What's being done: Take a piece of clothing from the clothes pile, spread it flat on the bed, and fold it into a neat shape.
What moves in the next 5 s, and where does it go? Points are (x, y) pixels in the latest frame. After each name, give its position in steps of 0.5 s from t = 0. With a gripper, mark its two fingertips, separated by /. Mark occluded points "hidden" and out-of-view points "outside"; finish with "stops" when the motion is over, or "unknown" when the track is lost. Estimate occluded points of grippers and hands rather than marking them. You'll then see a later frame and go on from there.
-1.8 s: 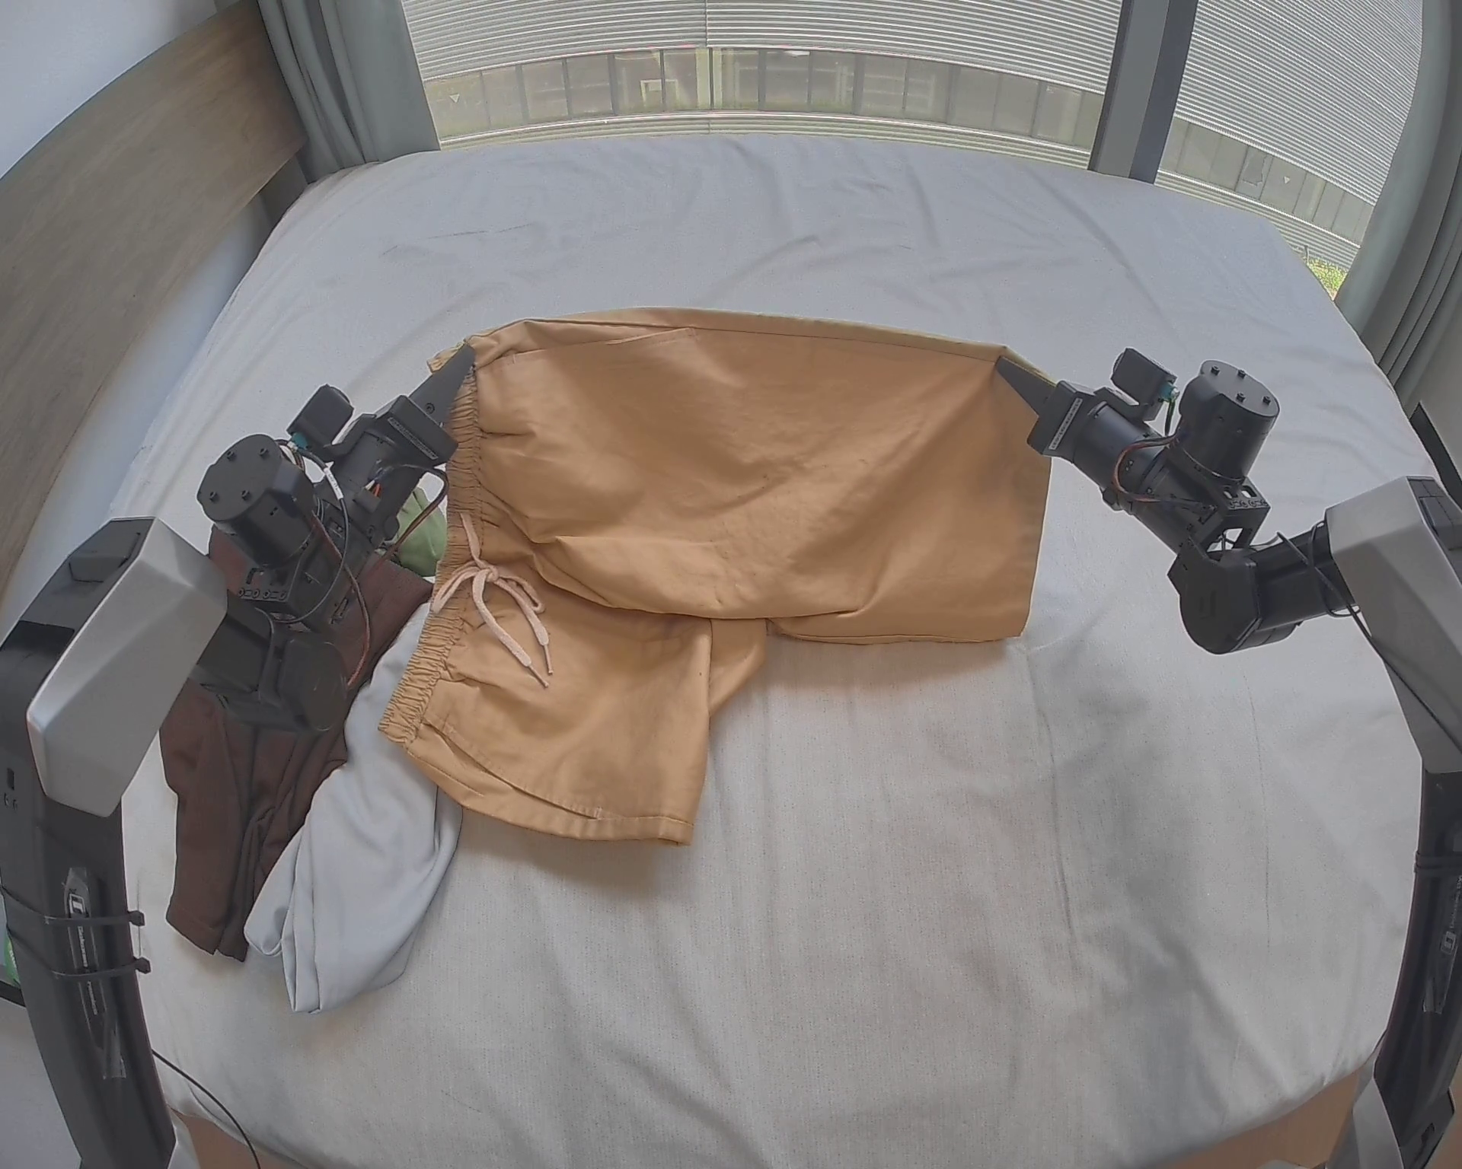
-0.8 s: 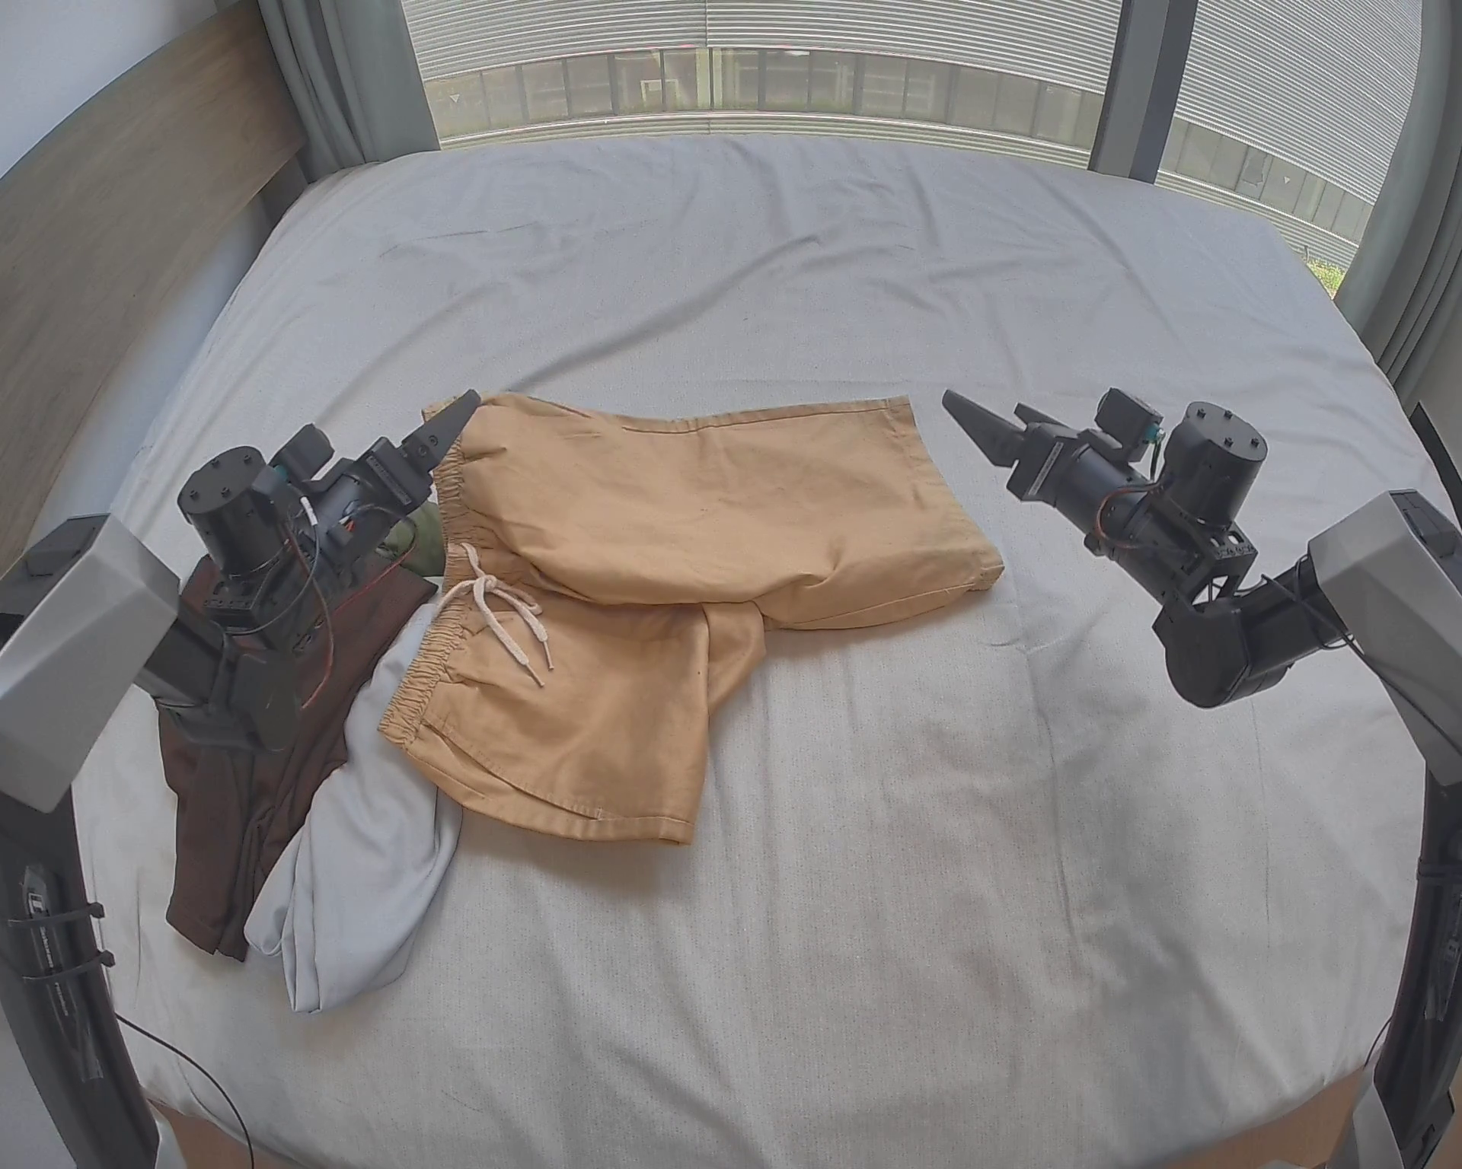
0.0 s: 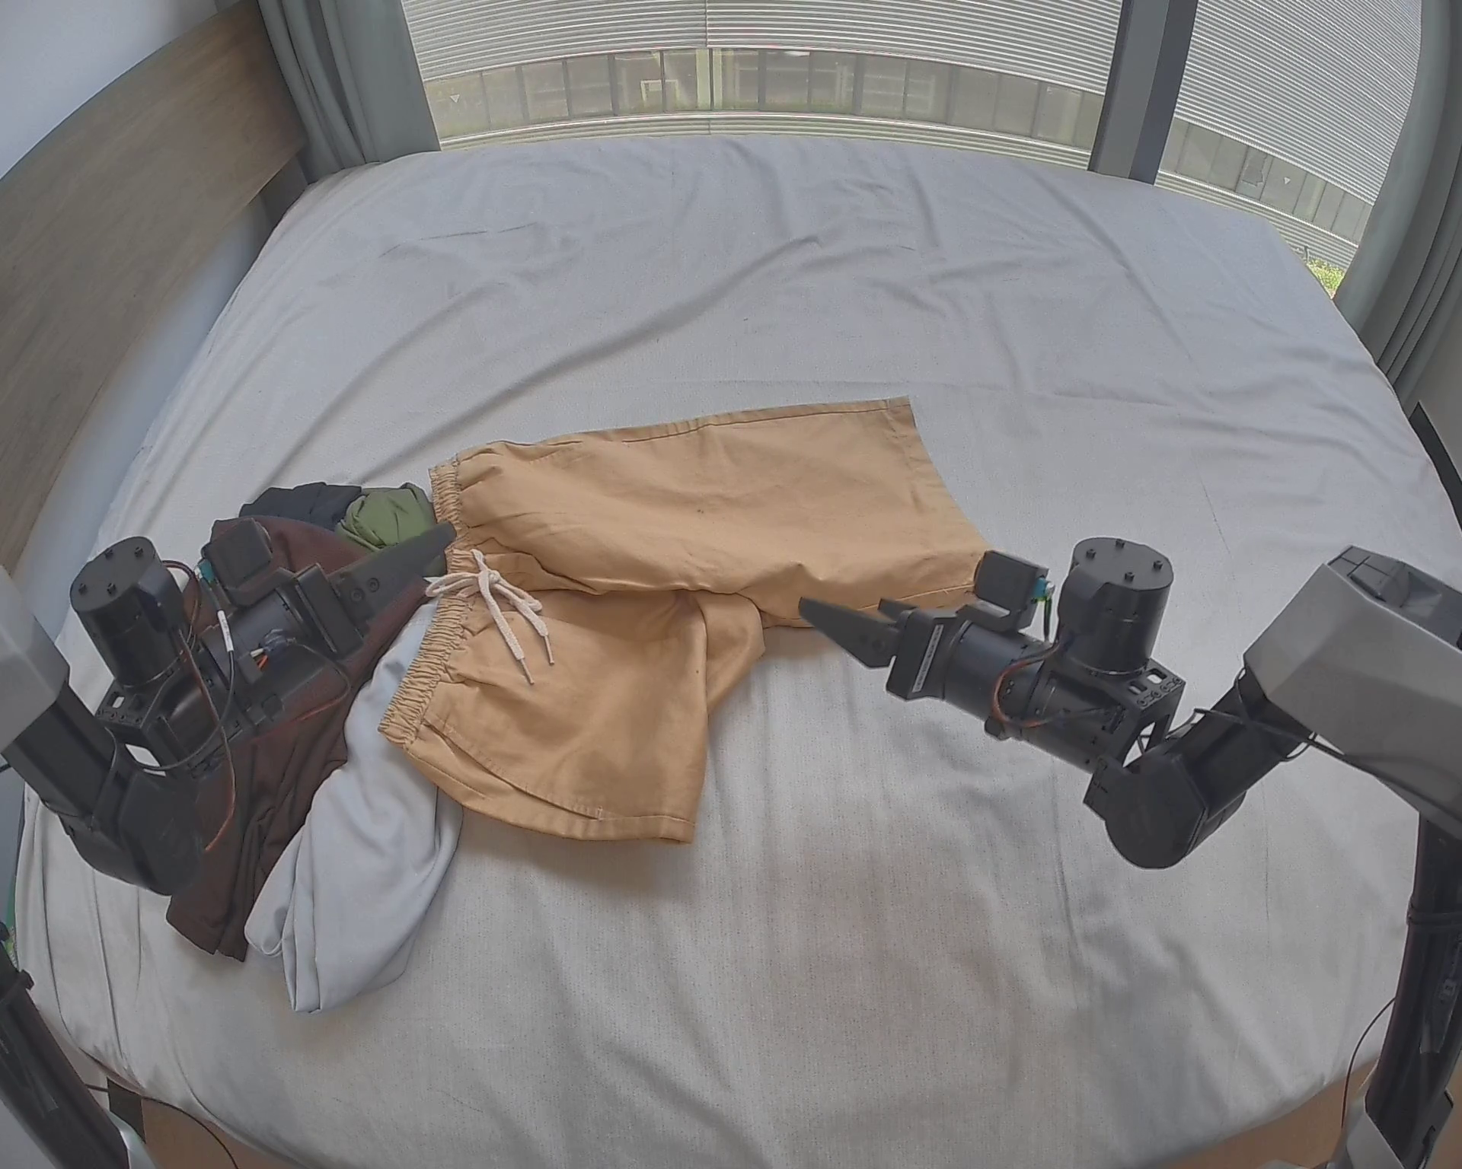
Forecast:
robot's left gripper: (399, 549)/(448, 532) (456, 591)/(507, 586) (460, 597)/(512, 592) (466, 605)/(518, 600) (468, 609)/(522, 606) (467, 610)/(521, 607) (467, 612)/(521, 610) (470, 621)/(524, 618) stops
robot's right gripper: (808, 593)/(887, 595) (740, 666)/(818, 672) (702, 665)/(782, 678) (734, 658)/(737, 659) (758, 660)/(762, 662) (750, 622)/(753, 623) (699, 601)/(703, 601) (659, 604)/(664, 605) (653, 606)/(736, 622) (758, 650)/(840, 654) (739, 688)/(820, 688)

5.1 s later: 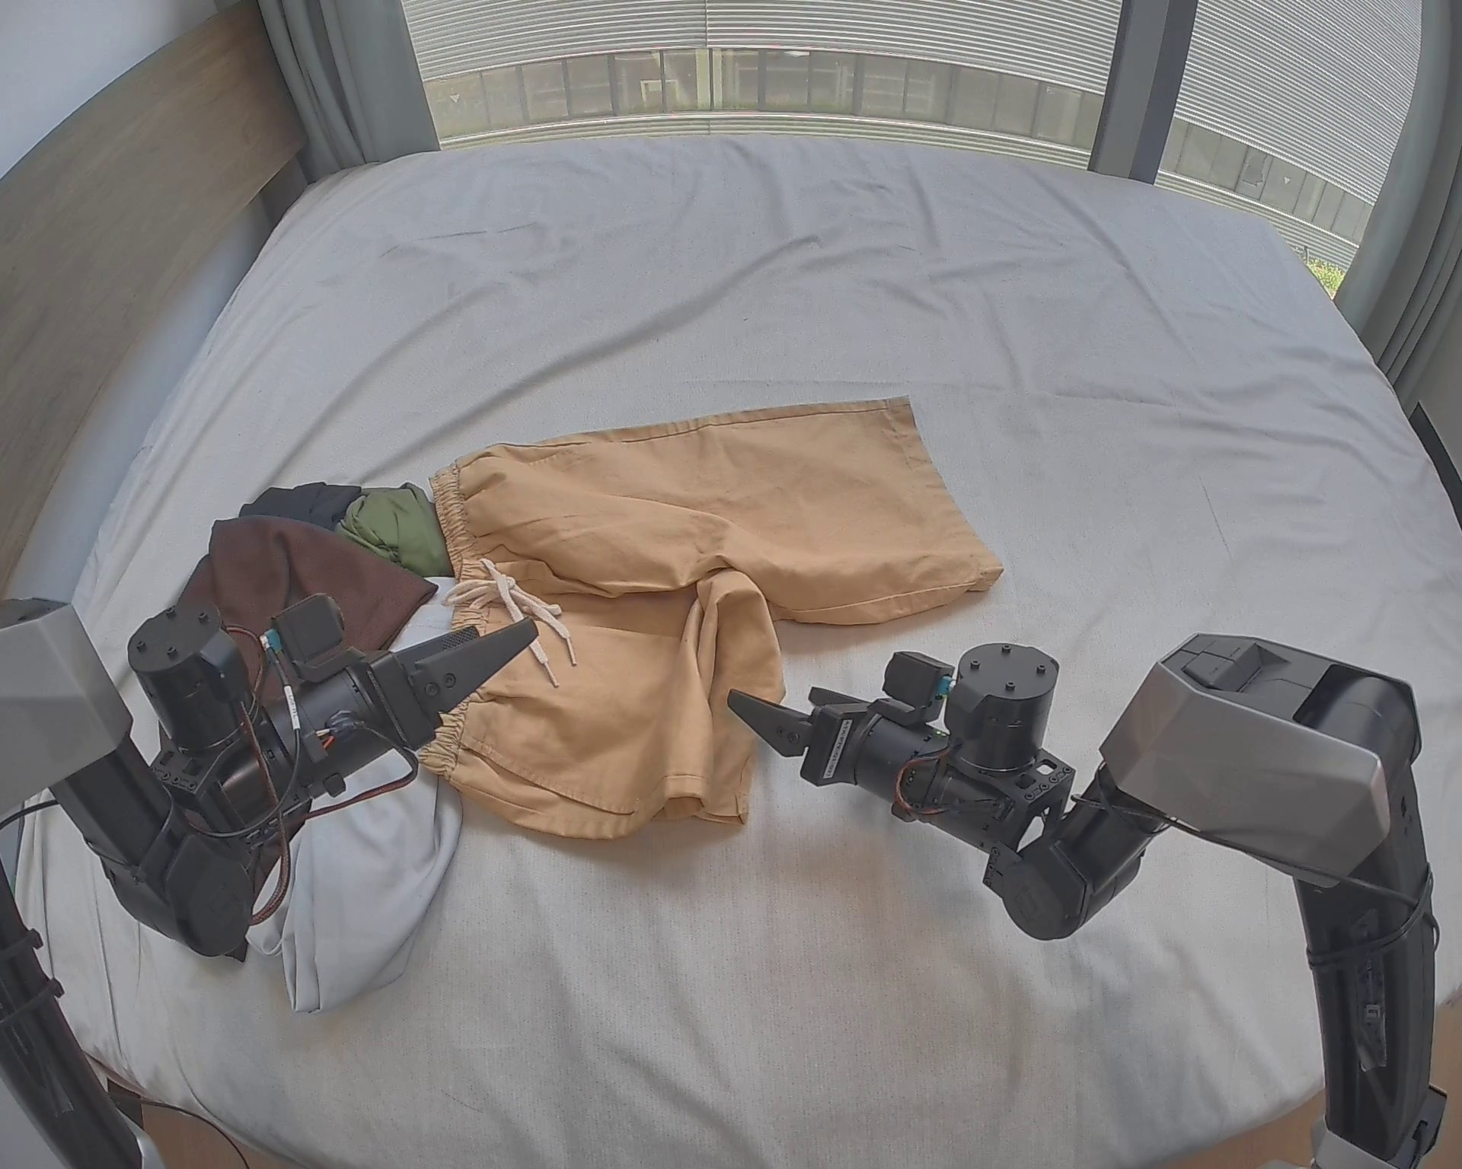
tan drawstring shorts: (681, 584) (678, 582) (676, 580) (675, 583) (684, 587) (699, 599) stops
robot's right gripper: (736, 689)/(815, 688) (771, 680)/(775, 680) (710, 645)/(714, 645) (676, 665)/(680, 665) (780, 657)/(784, 656) (870, 610)/(874, 610) (894, 583)/(898, 583) (857, 585)/(942, 588) (879, 666)/(965, 683) (832, 702)/(910, 738) (815, 673)/(881, 722)

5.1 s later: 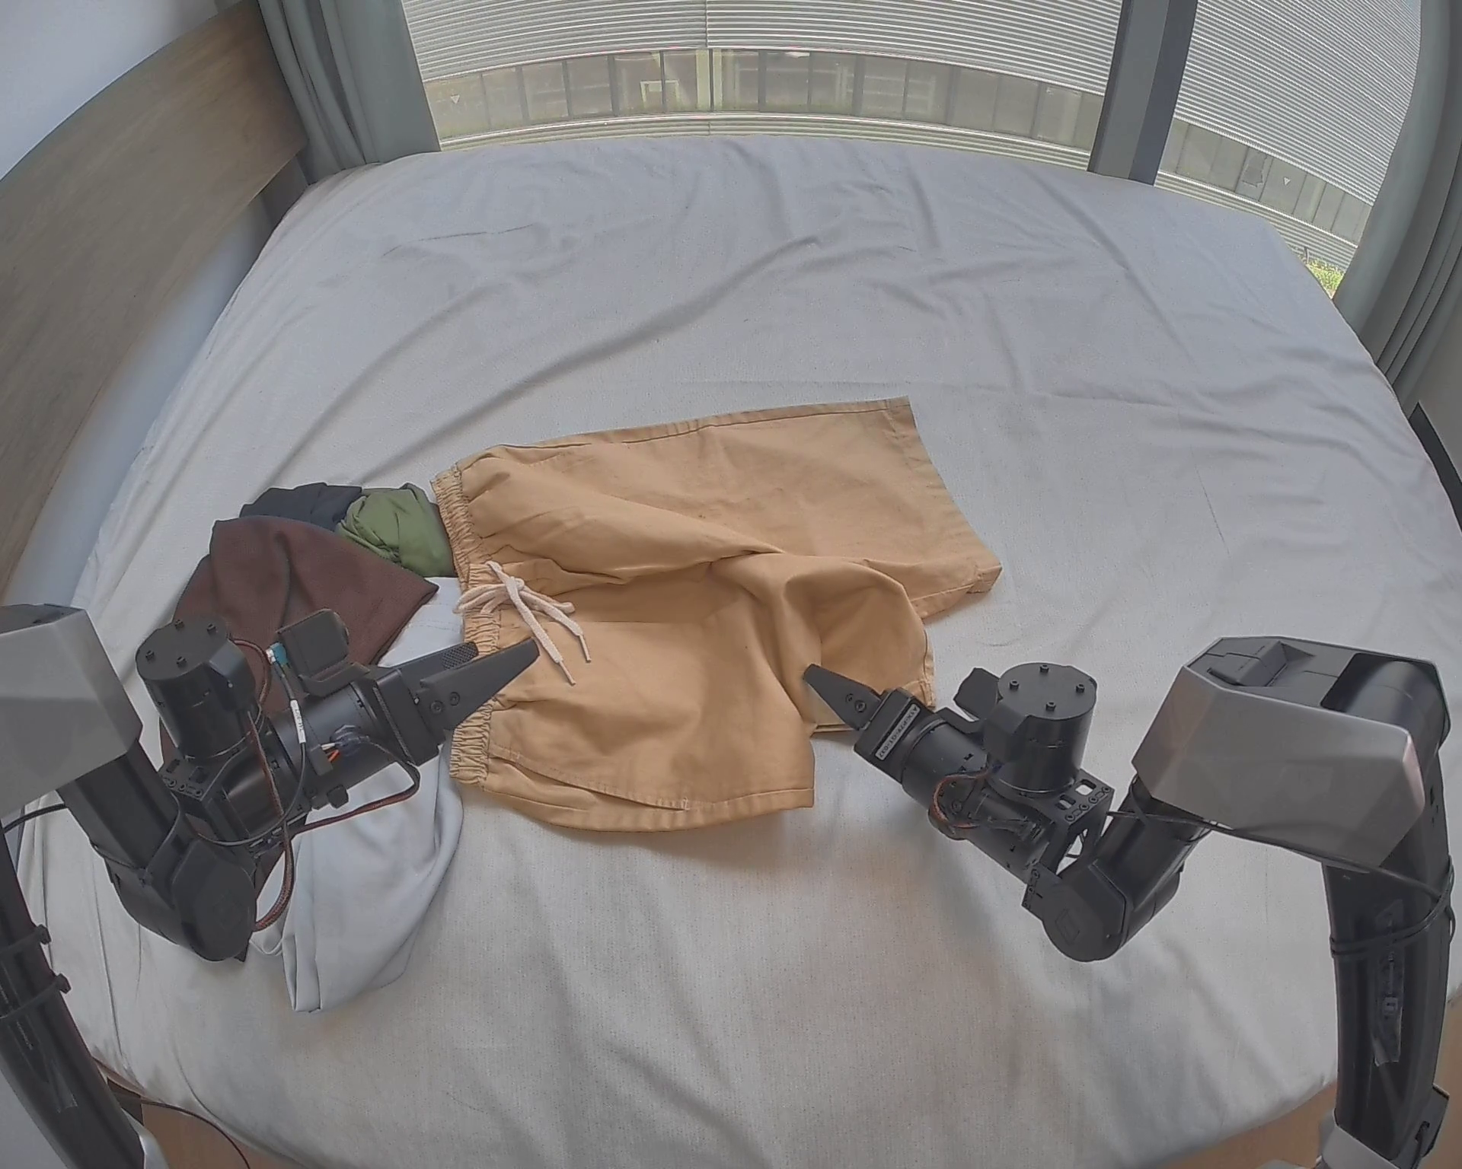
robot's left gripper: (473, 646)/(530, 648) (474, 648)/(531, 650) (474, 647)/(531, 650) (472, 648)/(530, 651) (484, 687)/(544, 693) stops
robot's right gripper: (821, 665)/(886, 715) (864, 705)/(867, 708) (896, 696)/(899, 699) (975, 674)/(978, 676) (996, 636)/(998, 639) (1018, 590)/(1021, 592) (1016, 577)/(1019, 579) (967, 590)/(1024, 626) (934, 630)/(990, 663) (952, 663)/(955, 666) (991, 700)/(995, 703)

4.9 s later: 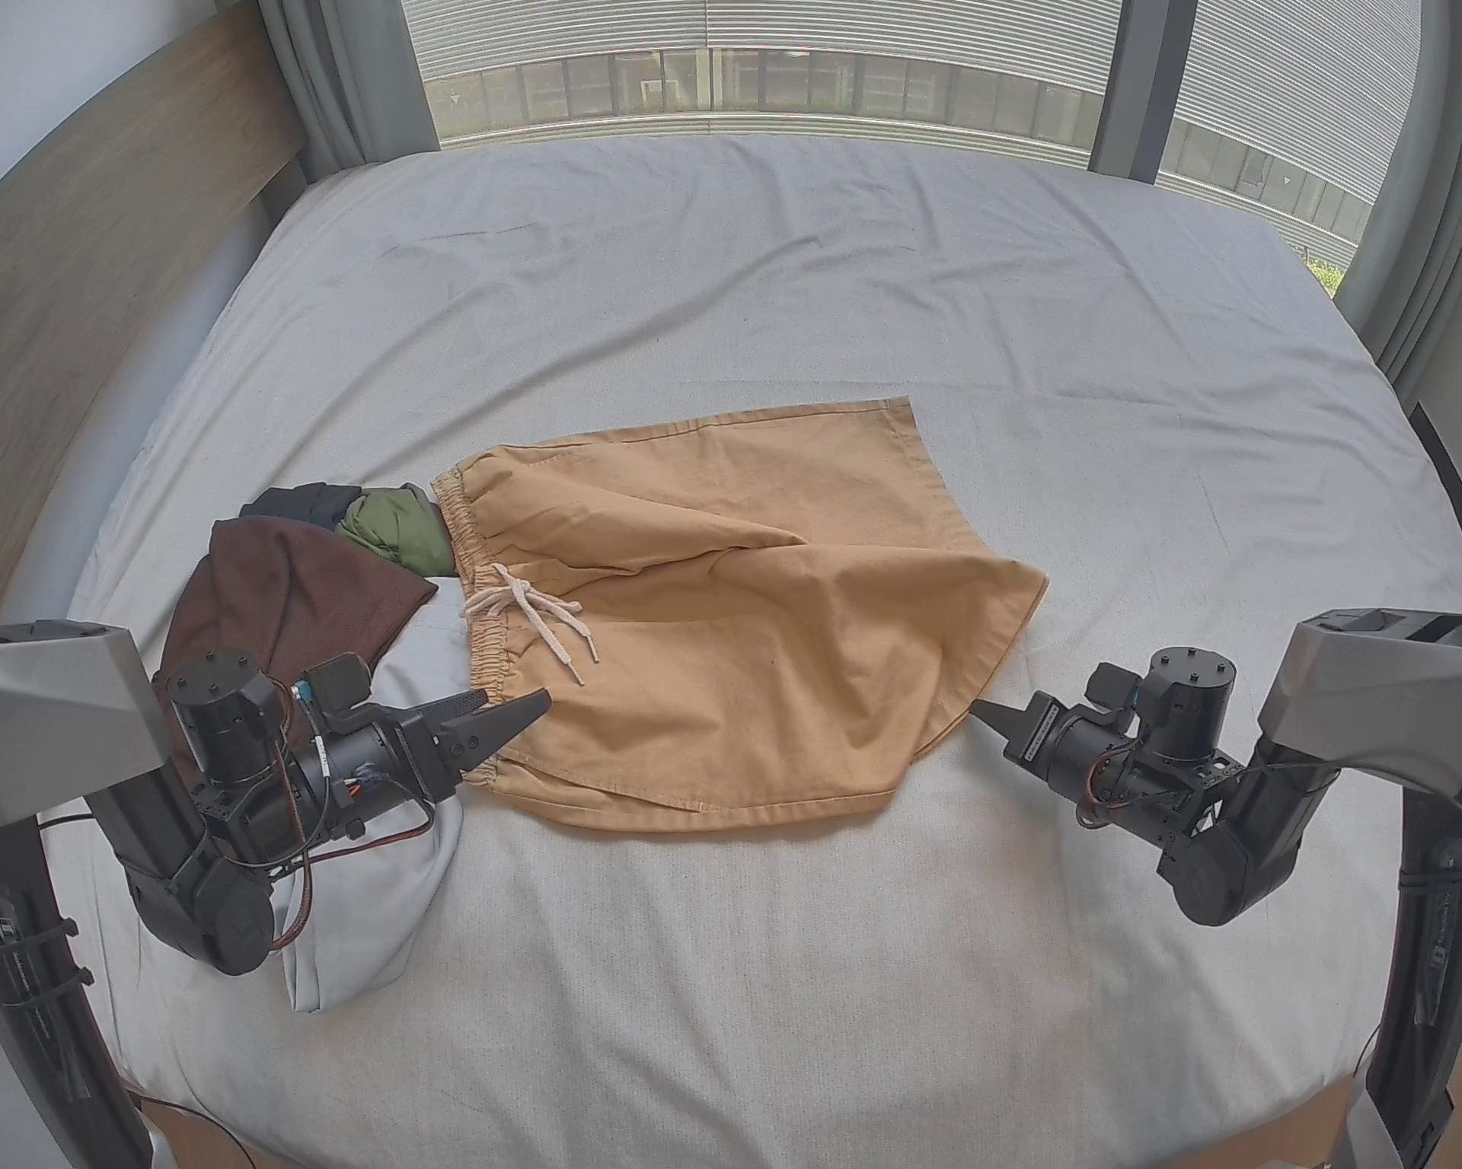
robot's left gripper: (484, 693)/(543, 698) (484, 694)/(544, 699) (484, 694)/(543, 699) (483, 694)/(543, 699) (484, 694)/(543, 699) (484, 696)/(544, 701) (480, 709)/(541, 715) (457, 740)/(515, 741) (447, 773)/(504, 769) (461, 768)/(518, 764) (473, 763)/(507, 759)
robot's right gripper: (976, 699)/(979, 701) (1000, 690)/(1003, 693) (925, 680)/(983, 708) (940, 691)/(946, 694) (956, 695)/(959, 697) (1012, 724)/(1015, 726) (1041, 713)/(1046, 716) (1025, 638)/(1082, 675) (1005, 613)/(1064, 649) (998, 609)/(1056, 642) (993, 616)/(1052, 647)

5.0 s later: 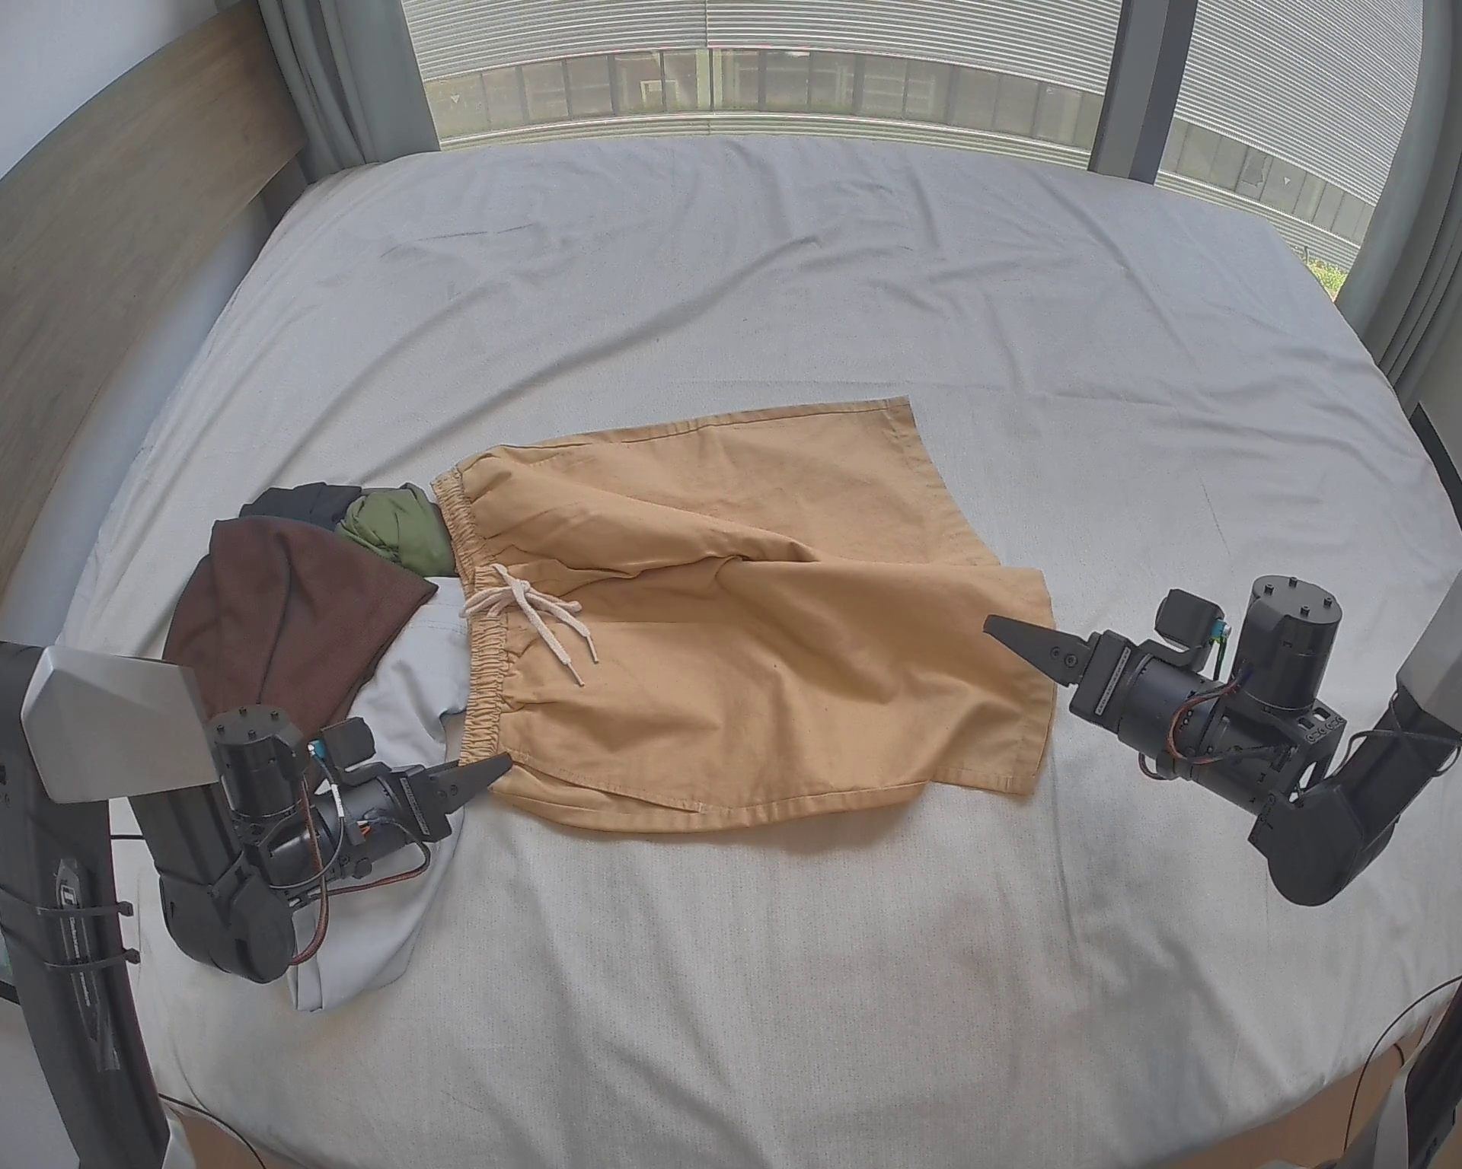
tan drawstring shorts: (742, 619) (742, 619) (740, 616) (740, 616) (740, 616) (740, 621) (742, 623) (742, 623) (742, 623) (740, 628) (740, 653)
robot's left gripper: (473, 763)/(507, 759) (483, 758)/(488, 757) (473, 747)/(477, 746) (473, 748)/(478, 747) (473, 748)/(478, 747) (467, 738)/(470, 736) (466, 739)/(470, 737) (467, 740)/(471, 738) (468, 741)/(472, 739) (466, 749)/(470, 747) (456, 815)/(460, 814)
robot's right gripper: (993, 616)/(1052, 647) (989, 727)/(1062, 722) (987, 776)/(1061, 769) (980, 769)/(1052, 763) (1019, 760)/(1023, 760) (1022, 774)/(1026, 773) (1024, 790)/(1028, 789) (984, 791)/(1054, 790) (995, 801)/(1027, 801) (1012, 807)/(1016, 807) (1015, 842)/(1019, 842)

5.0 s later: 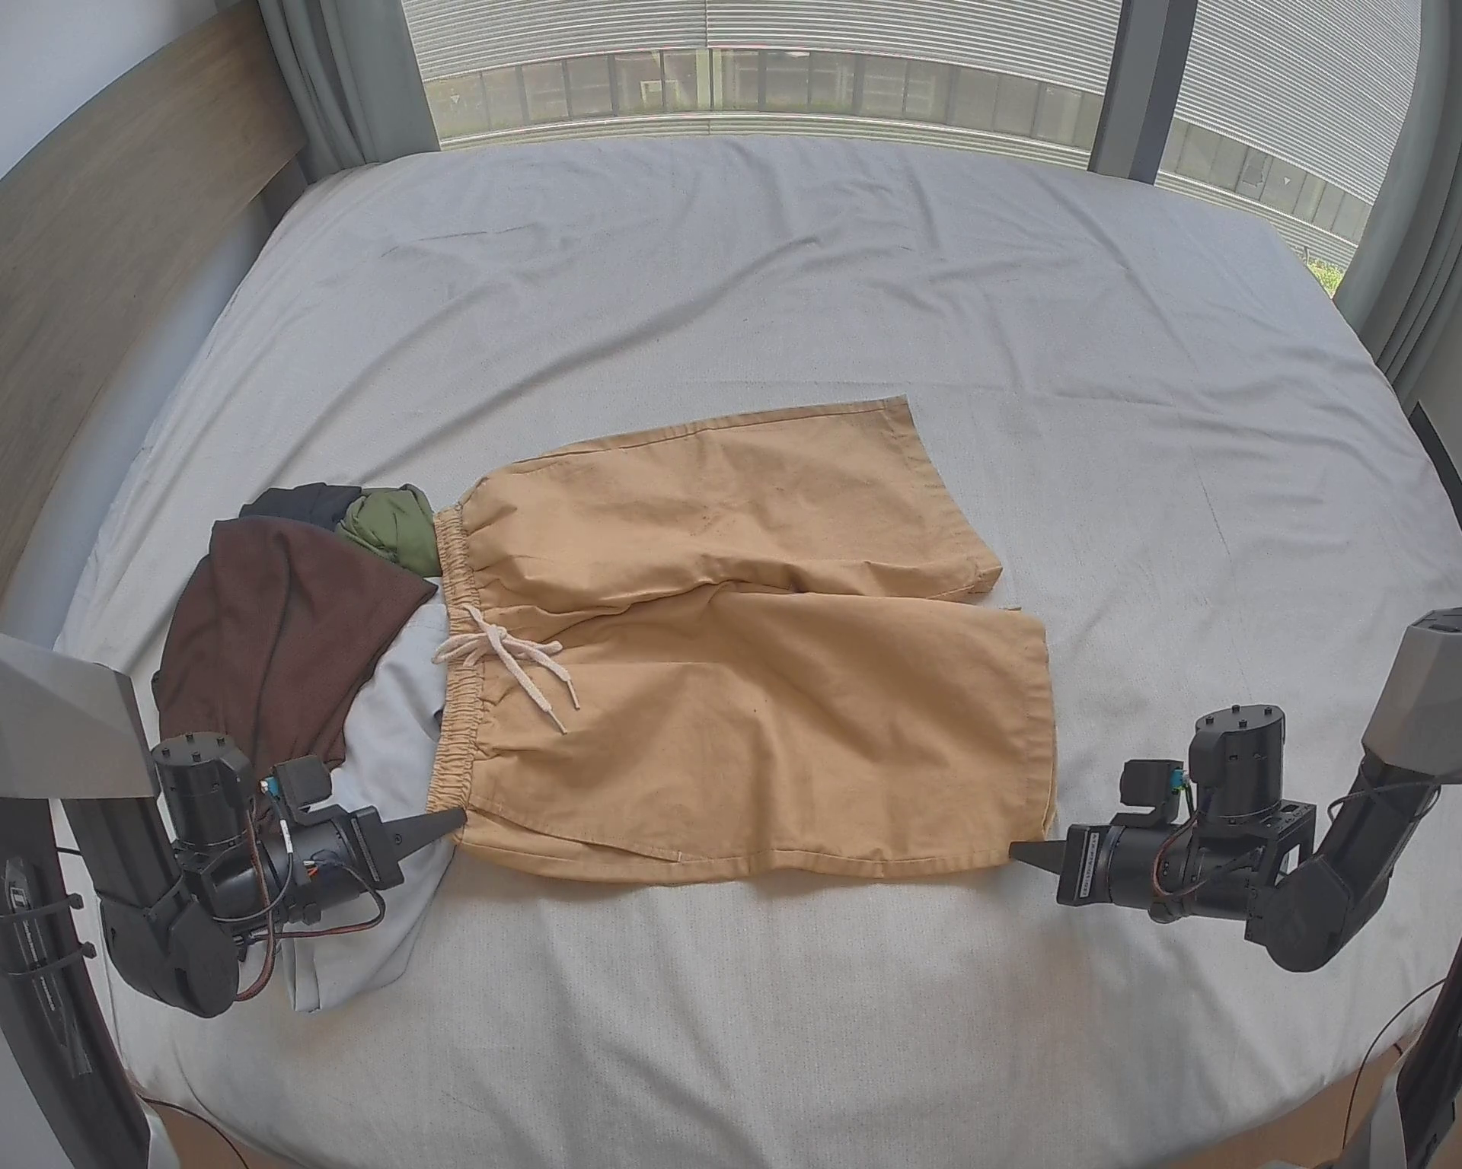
tan drawstring shorts: (740, 653) (742, 676) (746, 687) (747, 686) (747, 683) (741, 667) (734, 653) (739, 677) (746, 696) (740, 671) (733, 635)
robot's left gripper: (456, 815)/(460, 814) (447, 871)/(452, 872) (453, 906)/(458, 906) (457, 879)/(462, 880) (446, 848)/(450, 849) (432, 769)/(436, 768) (418, 739)/(421, 738) (418, 798)/(422, 798) (423, 861)/(427, 861) (417, 772)/(421, 772) (420, 696)/(423, 695)
robot's right gripper: (1015, 842)/(1019, 842) (1027, 892)/(1032, 892) (1030, 903)/(1035, 902) (1032, 902)/(1037, 901) (1042, 900)/(1046, 899) (1045, 808)/(1049, 807) (1050, 764)/(1054, 763) (1058, 828)/(1062, 826) (1069, 873)/(1073, 871) (1083, 782)/(1087, 780) (1079, 685)/(1083, 684)

